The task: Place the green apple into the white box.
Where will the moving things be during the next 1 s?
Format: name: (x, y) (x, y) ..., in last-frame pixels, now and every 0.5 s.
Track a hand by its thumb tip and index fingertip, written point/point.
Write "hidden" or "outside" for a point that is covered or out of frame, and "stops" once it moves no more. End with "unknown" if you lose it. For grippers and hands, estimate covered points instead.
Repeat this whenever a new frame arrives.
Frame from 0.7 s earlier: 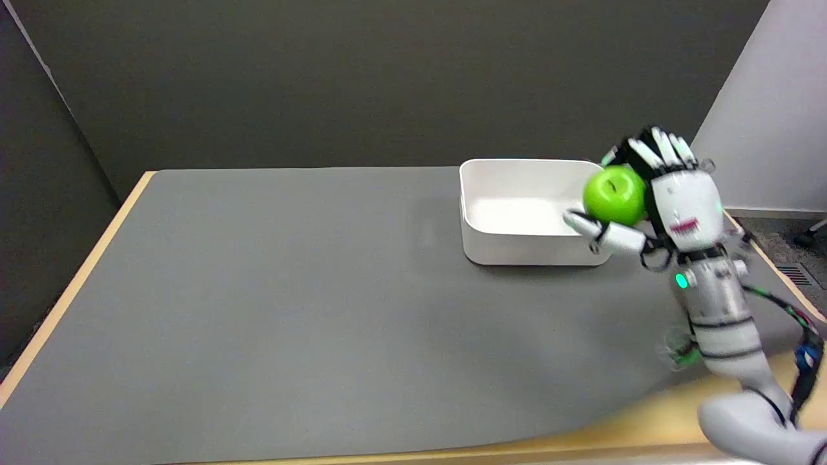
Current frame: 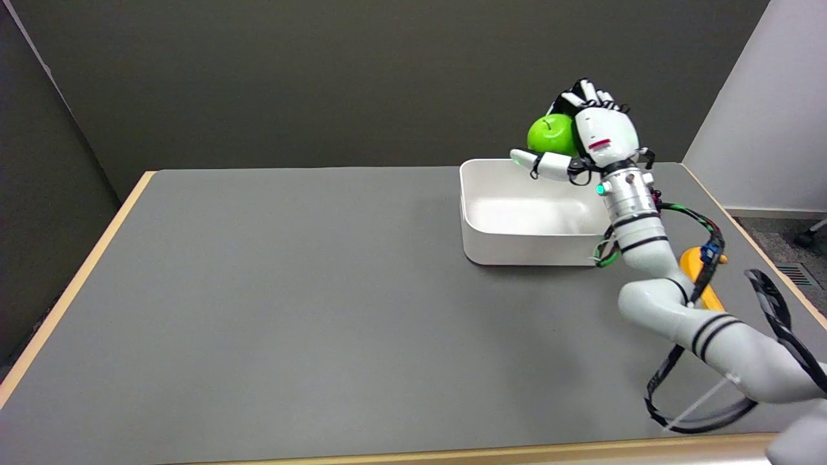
green apple: (552, 137) (541, 155) (553, 159)
five-fingered robot hand: (512, 154)/(549, 114) (504, 168)/(539, 133) (526, 165)/(544, 134)

